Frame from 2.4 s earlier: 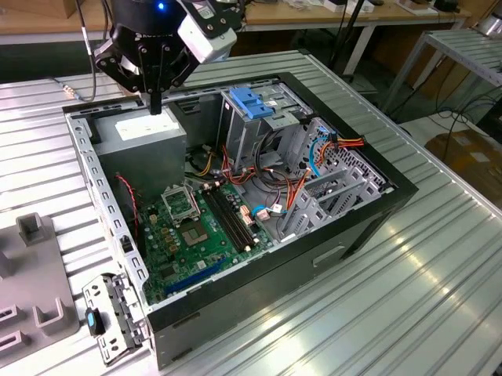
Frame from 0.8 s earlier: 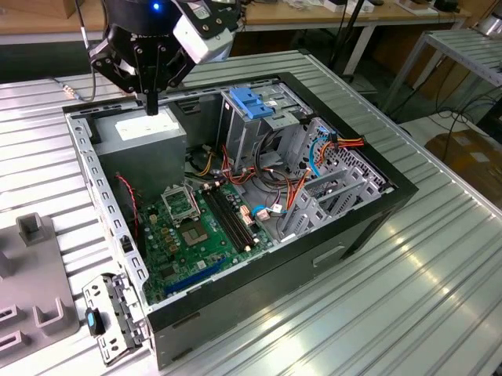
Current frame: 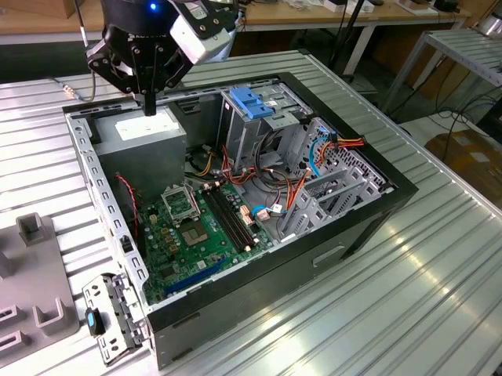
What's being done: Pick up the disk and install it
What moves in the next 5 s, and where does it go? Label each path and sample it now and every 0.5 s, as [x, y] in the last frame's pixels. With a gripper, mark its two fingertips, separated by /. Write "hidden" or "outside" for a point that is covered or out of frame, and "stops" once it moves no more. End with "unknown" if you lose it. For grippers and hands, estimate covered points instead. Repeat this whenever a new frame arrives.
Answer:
gripper: [154, 116]/[154, 116] [153, 116]/[153, 116] [152, 116]/[152, 116] [151, 117]/[150, 117] [149, 117]/[149, 117] [148, 117]/[147, 117] [147, 118]/[146, 118] [145, 118]/[145, 118] [144, 118]/[144, 118] stops

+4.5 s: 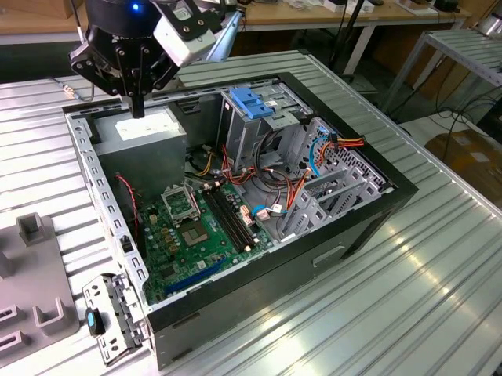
gripper: [143, 118]/[142, 118] [141, 119]/[141, 119] [140, 119]/[139, 119] [139, 119]/[138, 119] [137, 120]/[137, 120] [136, 120]/[136, 120] [135, 120]/[135, 120] [134, 120]/[134, 120] [133, 121]/[132, 121] stops

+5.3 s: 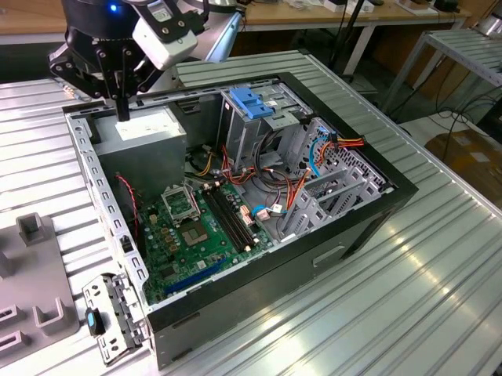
gripper: [129, 122]/[128, 122] [127, 122]/[126, 122] [125, 122]/[125, 122] [123, 123]/[123, 123] [121, 123]/[121, 123] [119, 124]/[119, 124] [117, 124]/[116, 124] [115, 125]/[114, 125] [113, 125]/[113, 125] stops

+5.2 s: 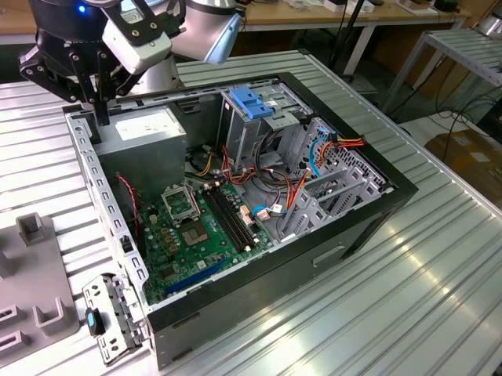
gripper: [109, 126]/[108, 126] [107, 126]/[106, 127] [105, 127]/[105, 127] [103, 127]/[103, 127] [101, 128]/[101, 128] [99, 128]/[99, 128] [97, 129]/[97, 129] [95, 129]/[95, 129] [93, 130]/[93, 130] [91, 130]/[91, 130] [89, 131]/[89, 131]

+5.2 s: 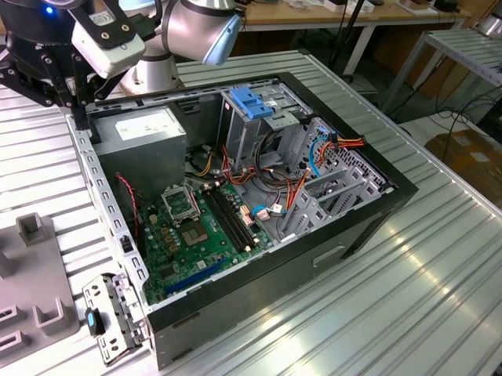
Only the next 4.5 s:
gripper: [89, 131]/[88, 131] [87, 131]/[86, 131] [85, 132]/[84, 132] [82, 132]/[82, 132] [80, 133]/[80, 133] [78, 133]/[78, 133] [75, 134]/[75, 134] [70, 135]/[70, 135] [67, 136]/[67, 136] [65, 136]/[65, 136]

